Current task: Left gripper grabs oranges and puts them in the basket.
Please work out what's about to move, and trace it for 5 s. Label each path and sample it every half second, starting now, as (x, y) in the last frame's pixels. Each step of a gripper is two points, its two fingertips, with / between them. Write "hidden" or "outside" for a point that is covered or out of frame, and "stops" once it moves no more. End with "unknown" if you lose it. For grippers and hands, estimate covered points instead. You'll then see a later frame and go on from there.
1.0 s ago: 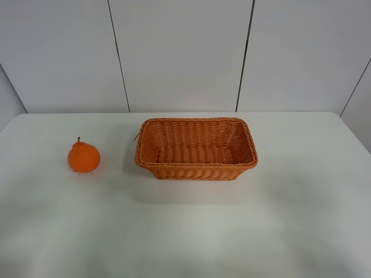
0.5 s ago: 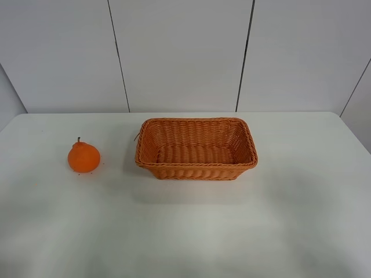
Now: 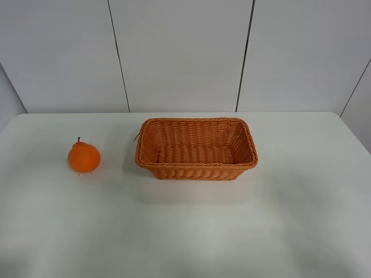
orange with stem: (84, 158) (84, 158) (84, 158) (84, 158) (82, 159) (73, 132) (77, 98) (151, 116) (191, 143) (196, 146) (199, 147)
black robot gripper: outside (1, 114)/(42, 111) (33, 131)/(69, 128) (65, 148)/(94, 146) (79, 154)/(85, 150) (77, 129)/(73, 124) (80, 95)/(77, 90) (154, 114)/(152, 108) (193, 140)/(192, 134) (186, 128)/(201, 129) (169, 110)/(199, 117)

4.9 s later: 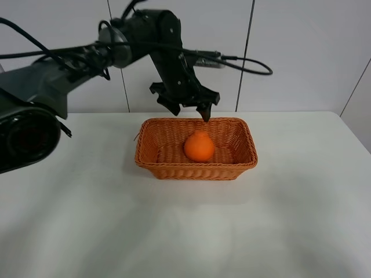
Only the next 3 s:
black robot gripper: (176, 115)/(206, 122) (129, 87)/(159, 91) (67, 87)/(98, 86) (49, 87)/(82, 85) (23, 94)/(63, 91) outside outside

